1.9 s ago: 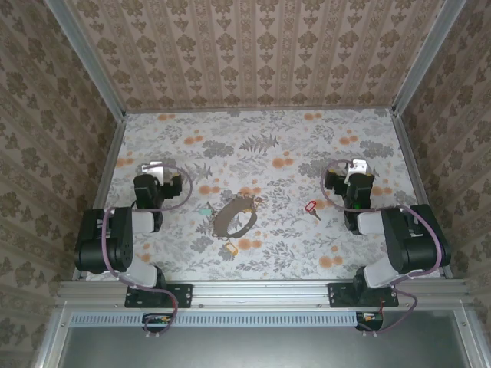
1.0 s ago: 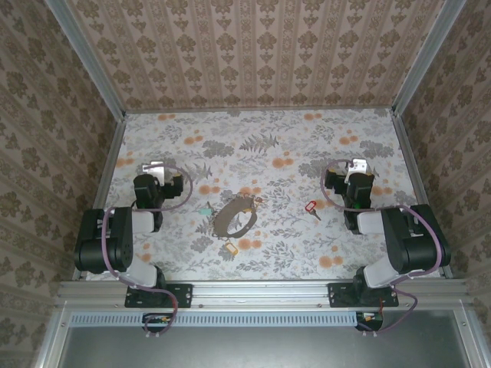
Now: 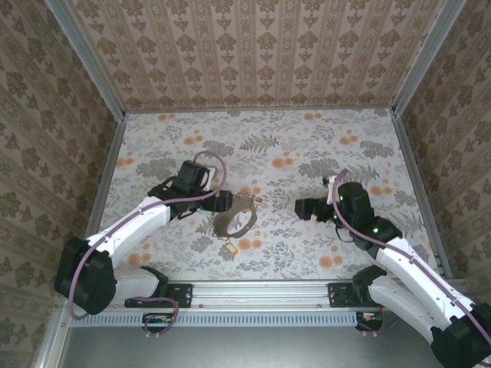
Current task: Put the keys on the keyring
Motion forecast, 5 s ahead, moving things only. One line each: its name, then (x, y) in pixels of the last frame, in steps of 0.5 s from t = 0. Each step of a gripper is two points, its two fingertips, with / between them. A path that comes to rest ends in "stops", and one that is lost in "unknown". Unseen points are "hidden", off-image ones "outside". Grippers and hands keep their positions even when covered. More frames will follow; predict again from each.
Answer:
metal keyring plate with tagged keys: (235, 217) (242, 218) (249, 219) (257, 222) stops
robot's left gripper: (205, 197)/(228, 200) (216, 212)/(236, 216) (228, 221)/(247, 228) (239, 232)/(257, 239) (236, 238)/(241, 241) (253, 250)/(255, 252) (260, 250)/(263, 254) (259, 247)/(261, 250) (260, 244)/(260, 244) (256, 243)/(262, 250) (260, 239)/(265, 245)
robot's right gripper: (297, 201)/(321, 198) (290, 214)/(313, 211) (289, 206)/(312, 200) (291, 206)/(315, 201) (289, 227)/(307, 222) (288, 226)/(304, 222) (290, 224)/(307, 220) (291, 223)/(308, 219) (292, 223)/(309, 219) (294, 222)/(315, 220) (299, 218)/(322, 219)

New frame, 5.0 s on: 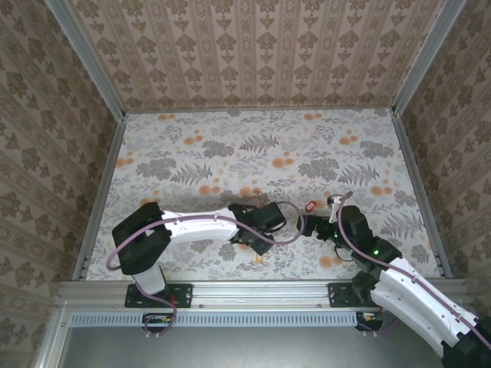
metal keyring plate with tagged keys: (257, 219) (257, 219) (254, 221) (251, 223) (254, 229) (258, 232) (261, 234) (263, 236) (264, 233) (266, 230) (266, 228)
robot's left gripper: (260, 239)/(265, 245) (258, 240)/(260, 243) (258, 239)/(258, 239) (246, 222)/(246, 223) (247, 224)/(247, 224) (247, 226)/(247, 226) (248, 222)/(248, 222) (241, 208)/(246, 215) (244, 215)/(245, 217) (248, 216)/(249, 217) (251, 215)/(251, 215)
robot's right gripper: (300, 218)/(322, 218) (302, 216)/(325, 217) (304, 217)/(326, 218) (290, 220)/(303, 210) (270, 236)/(281, 215) (261, 233)/(271, 211) (259, 234)/(260, 232) (264, 232)/(265, 231) (265, 228)/(265, 228) stops

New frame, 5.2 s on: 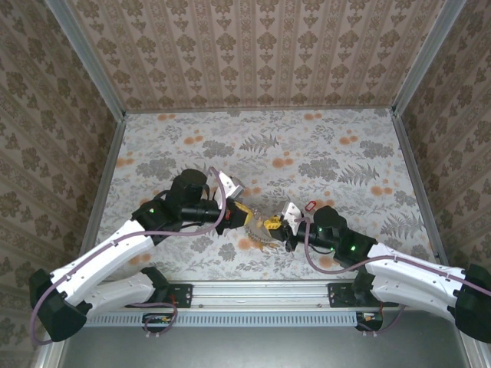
robot's left gripper: (252, 215)/(252, 215) (250, 216)/(250, 216) (253, 213)/(253, 213) (252, 214)/(252, 214) (255, 212)/(255, 213) (259, 214)/(259, 214) (260, 213)/(261, 216) (253, 212)/(254, 215) (254, 205)/(258, 211) (252, 198)/(257, 204) (247, 201)/(252, 207)

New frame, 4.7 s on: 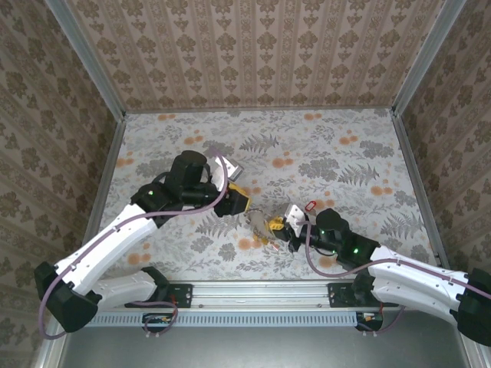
metal keyring plate with tagged keys: (268, 226) (266, 225) (260, 229) (256, 233) (257, 237) stops
robot's left gripper: (245, 196)/(251, 202) (233, 195)/(239, 199) (221, 199)/(228, 201) (220, 211)/(228, 211) (221, 213)/(228, 214) (235, 211)/(241, 212) (251, 205)/(256, 207) (238, 193)/(243, 194) stops
robot's right gripper: (269, 224)/(269, 223) (269, 221)/(269, 220) (252, 228)/(252, 228) (255, 243)/(259, 234) (256, 248)/(268, 226) (269, 214)/(286, 201) (280, 206)/(297, 199) (262, 214)/(271, 208) (265, 218)/(271, 213) (263, 216)/(267, 213) (264, 217)/(266, 215)

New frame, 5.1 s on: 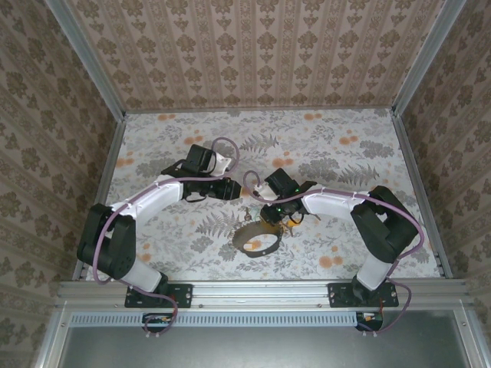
metal keyring plate with tagged keys: (257, 238) (255, 239) (252, 227) (258, 225) (260, 223) (256, 224) (252, 226) (258, 222) stops
robot's left gripper: (236, 192)/(241, 193) (236, 192)/(240, 193) (250, 197)/(253, 198) (250, 200)/(253, 202) (234, 197)/(242, 202) (244, 203)/(248, 208) (249, 200)/(252, 203) (241, 193)/(244, 197) (249, 210)/(249, 212) (255, 205)/(255, 207) (258, 204)/(259, 205)
robot's right gripper: (264, 217)/(265, 216) (263, 216)/(263, 216) (255, 211)/(255, 211) (255, 207)/(255, 206) (256, 203)/(256, 202) (257, 204)/(257, 203) (256, 210)/(256, 209) (259, 203)/(259, 202) (261, 196)/(261, 196) stops

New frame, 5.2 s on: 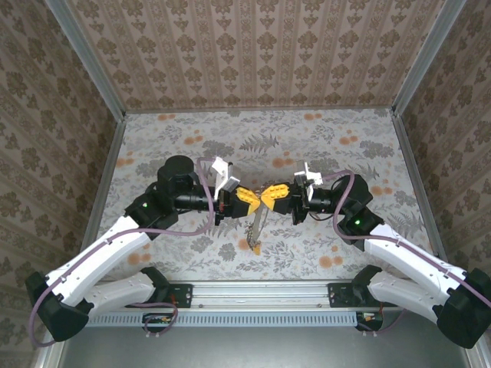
robot's left gripper: (260, 203)/(260, 204) (260, 203)/(260, 203) (252, 197)/(252, 199) (254, 199)/(255, 203) (252, 203)/(252, 208) (257, 201)/(257, 206) (260, 196)/(260, 203) (255, 185)/(255, 192) (255, 189)/(255, 195) (252, 198)/(252, 205) (255, 199)/(255, 205)

